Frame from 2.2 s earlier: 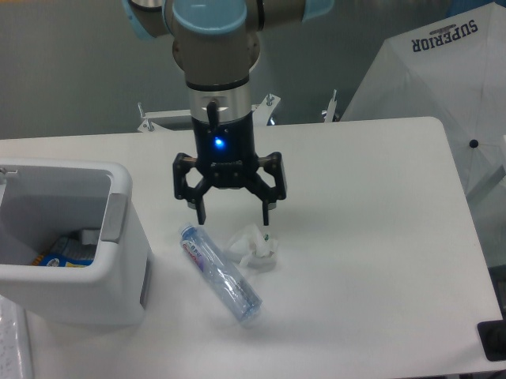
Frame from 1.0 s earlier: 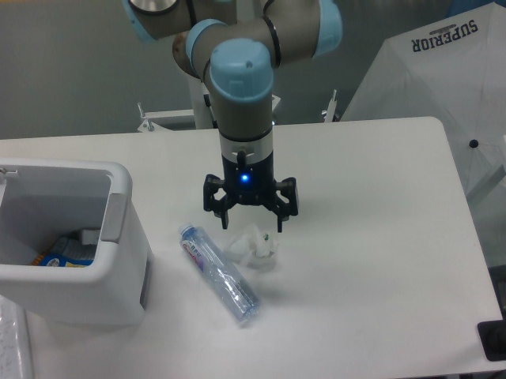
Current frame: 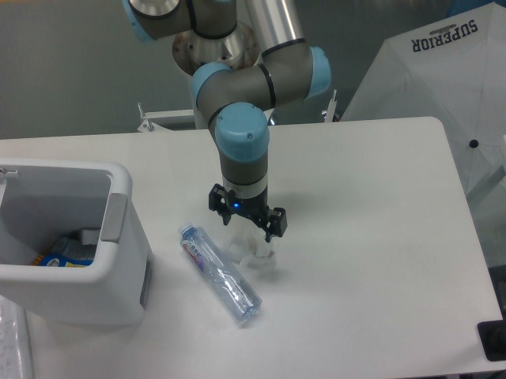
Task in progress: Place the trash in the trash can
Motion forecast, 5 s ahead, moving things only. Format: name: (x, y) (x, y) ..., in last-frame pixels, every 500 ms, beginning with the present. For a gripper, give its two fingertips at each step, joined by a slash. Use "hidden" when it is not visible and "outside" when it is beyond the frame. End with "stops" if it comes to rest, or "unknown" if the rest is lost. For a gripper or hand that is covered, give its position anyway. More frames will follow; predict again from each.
crumpled white tissue: (253, 248) (253, 248) (248, 249) (243, 250) (222, 248) (155, 226) (61, 202) (37, 201) (51, 222) (72, 254) (79, 265)
gripper: (268, 238)/(229, 222) (268, 242)/(232, 228) (252, 238)/(248, 236) (260, 238)/(259, 238) (260, 231)/(259, 230) (201, 203)/(200, 202) (92, 182)/(90, 180) (72, 186)/(68, 183) (82, 208)/(64, 193) (111, 209)/(55, 176) (212, 221)/(156, 211)

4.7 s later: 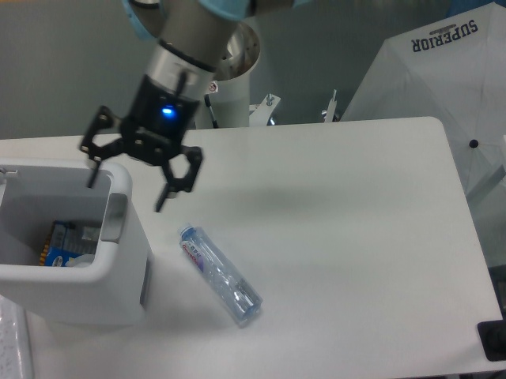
gripper: (145, 207)/(83, 183) (237, 239)/(184, 237) (275, 276)/(229, 285) (289, 284)/(247, 299) (277, 298)/(236, 313) (274, 299)/(233, 315) (271, 300)/(231, 315) (266, 300)/(232, 314) (264, 301)/(235, 313) stops

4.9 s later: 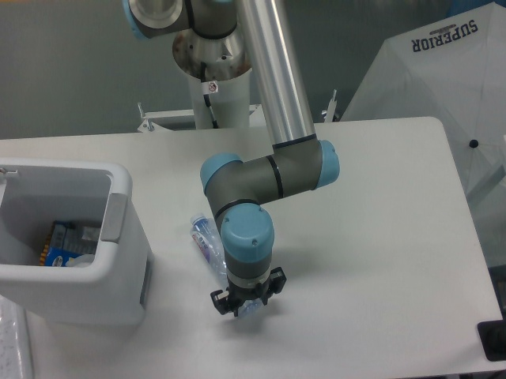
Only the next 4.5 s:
clear plastic bottle: (225, 268) (240, 277) (254, 286) (259, 280) (250, 261) (164, 243) (65, 237) (27, 240) (46, 241) (56, 241)
gripper: (263, 301)/(236, 311) (266, 304)/(239, 314) (291, 323)/(258, 334) (327, 316)/(287, 332) (312, 287)/(264, 300) (226, 273)/(170, 274) (92, 278)/(34, 271) (41, 280)/outside (44, 277)/outside (80, 266)/outside

